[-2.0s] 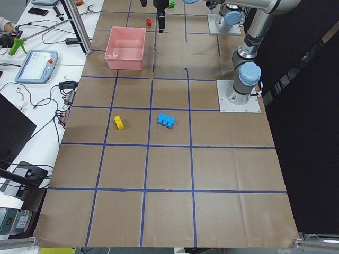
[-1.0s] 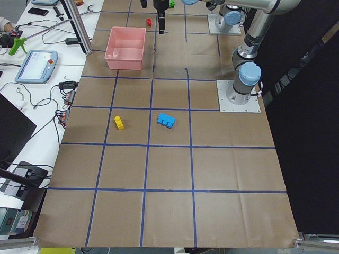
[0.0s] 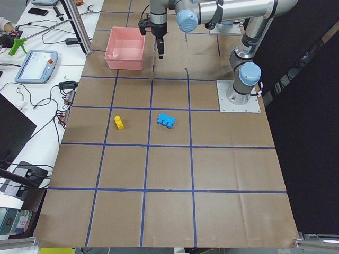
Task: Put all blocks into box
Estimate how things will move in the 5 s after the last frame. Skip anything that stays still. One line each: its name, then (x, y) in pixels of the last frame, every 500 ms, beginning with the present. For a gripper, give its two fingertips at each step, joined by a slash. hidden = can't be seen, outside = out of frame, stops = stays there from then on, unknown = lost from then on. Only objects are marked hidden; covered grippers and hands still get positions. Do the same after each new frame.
blue block: (166, 121) (166, 121) (166, 121) (166, 121) (166, 121) (166, 121) (166, 121) (166, 121) (164, 116) (160, 111) (153, 99)
robot's left gripper: (161, 61)/(159, 51) (167, 81)/(166, 72) (167, 91)/(166, 82) (162, 100)/(163, 91) (160, 111)/(164, 101) (158, 122)/(165, 112) (160, 124)/(167, 113) (163, 125)/(170, 115) (164, 124)/(168, 117) (161, 116)/(162, 114) (153, 104)/(153, 103)
robot's right gripper: outside outside outside outside outside outside (173, 2)/outside (173, 4)/outside stops

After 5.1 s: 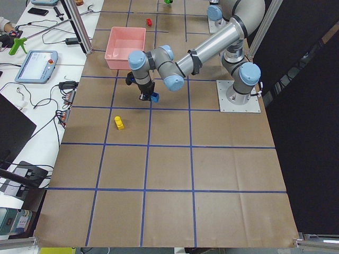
blue block: (151, 97) (146, 85) (136, 74) (127, 64) (120, 56) hidden hidden hidden (120, 56) stops
green block: (168, 1) hidden hidden hidden hidden hidden hidden hidden (129, 45) stops
robot's left gripper: (151, 101)/(151, 100) (137, 73)/(137, 72) (125, 54)/(125, 53) (123, 50)/(122, 47) (122, 56)/(123, 44) (116, 69)/(122, 57) (111, 82)/(123, 74) (111, 105)/(123, 97) (111, 121)/(124, 113) (116, 126)/(127, 118) (120, 124)/(125, 121)
robot's right gripper: (172, 4)/(169, 1) outside outside outside outside outside (135, 10)/(137, 5) (127, 28)/(128, 23) (128, 36)/(130, 31) (127, 34)/(130, 26) (132, 19)/(134, 12)

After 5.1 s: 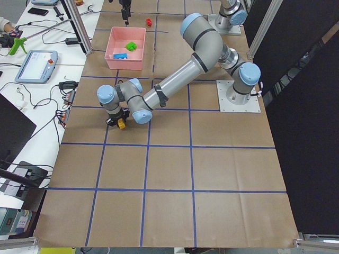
yellow block: (121, 123) (122, 100) (124, 78) (125, 56) (128, 50) (130, 45) (134, 48) (136, 52) stops
robot's left gripper: (120, 124)/(124, 121) (122, 106)/(126, 102) (123, 81)/(126, 77) (125, 60)/(126, 56) (129, 49)/(128, 45) (133, 47)/(131, 43) (136, 47)/(133, 38) (140, 43)/(138, 33) (149, 35)/(149, 24) (159, 31)/(161, 21) (159, 36)/(160, 25)
robot's right gripper: (133, 16)/(135, 9) (143, 2)/outside outside (145, 6)/outside (148, 15)/(147, 9) (148, 18)/(148, 11) (148, 19)/(151, 13) (144, 22)/(152, 17) (145, 24)/(153, 19) (148, 26)/(156, 22) (149, 25)/(154, 23)

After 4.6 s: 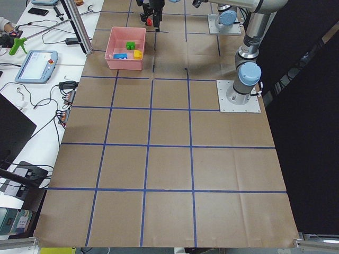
red block: (149, 22) (146, 17) (144, 13) (141, 8) (136, 16) (131, 25) (126, 35) (122, 42) (117, 49) stops
robot's right gripper: (148, 26)/(156, 22) (149, 25)/(153, 23) (147, 22)/(150, 20) (138, 10)/(142, 9) (133, 14)/(136, 13) (127, 32)/(129, 30) (125, 40)/(127, 36) (125, 32)/(129, 27) (139, 14)/(141, 7) outside outside

